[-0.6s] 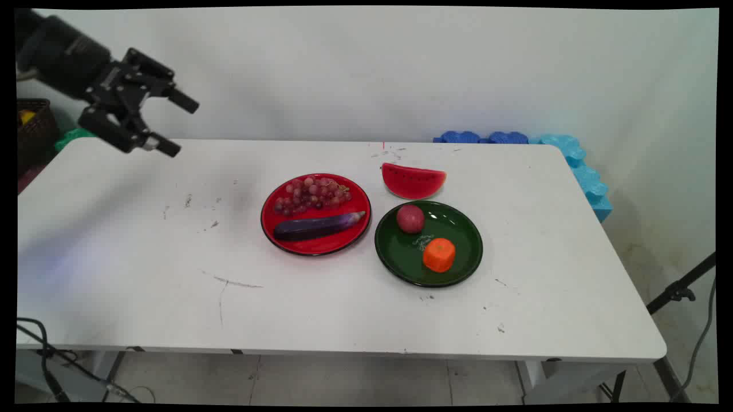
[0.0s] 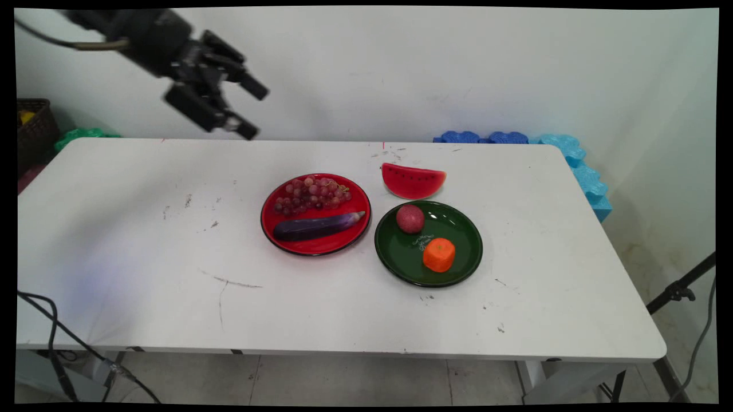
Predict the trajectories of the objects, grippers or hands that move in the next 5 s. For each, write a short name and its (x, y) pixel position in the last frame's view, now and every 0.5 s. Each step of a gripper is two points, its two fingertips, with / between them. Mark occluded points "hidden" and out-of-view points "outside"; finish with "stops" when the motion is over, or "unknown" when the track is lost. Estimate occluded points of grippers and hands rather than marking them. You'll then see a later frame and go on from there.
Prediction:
orange carrot piece: (439, 254) (439, 254) (439, 254) (439, 254) (439, 254) (439, 254) (441, 254) (443, 244) (425, 218) (402, 224) (378, 235)
robot gripper: (255, 133)/(266, 95) (332, 161)/(332, 121) (409, 189)/(399, 148) (428, 222)/(417, 182) (439, 257)/(427, 217) (443, 272)/(432, 235) (446, 264)/(438, 245) (448, 254)/(440, 233) (431, 226)/(423, 205) (406, 232)/(400, 211) (381, 244)/(378, 222)

